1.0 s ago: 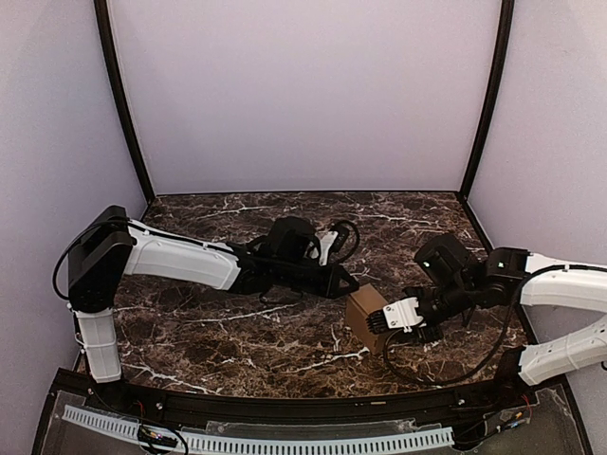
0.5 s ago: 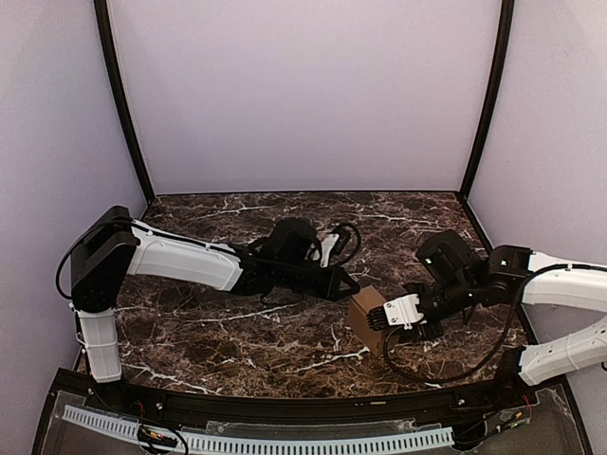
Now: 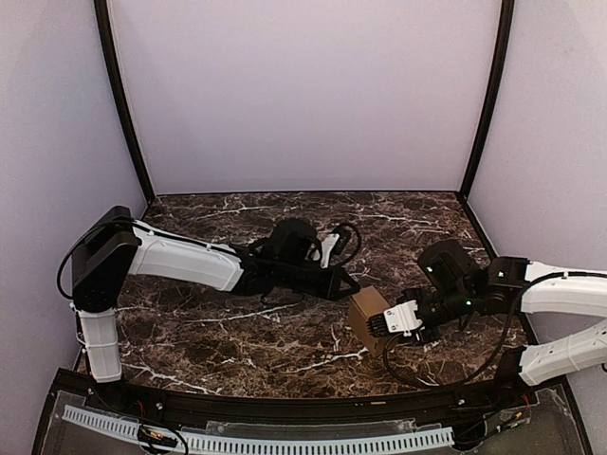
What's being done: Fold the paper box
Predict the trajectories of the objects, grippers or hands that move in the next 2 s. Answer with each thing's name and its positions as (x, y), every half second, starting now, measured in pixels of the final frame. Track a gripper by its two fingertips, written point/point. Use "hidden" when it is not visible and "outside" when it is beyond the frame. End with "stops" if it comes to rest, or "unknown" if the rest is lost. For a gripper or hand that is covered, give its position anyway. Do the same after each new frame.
brown paper box: (371, 319) (372, 319) (369, 318) (359, 309) (376, 324)
robot's left gripper: (357, 291)/(358, 291) (357, 291)/(357, 291) (355, 286)/(355, 287) (319, 314)/(319, 315) (262, 245)/(275, 249)
robot's right gripper: (383, 334)/(382, 329) (379, 335)/(378, 331) (374, 332)/(373, 330) (369, 329)/(368, 327) (352, 369)/(350, 366)

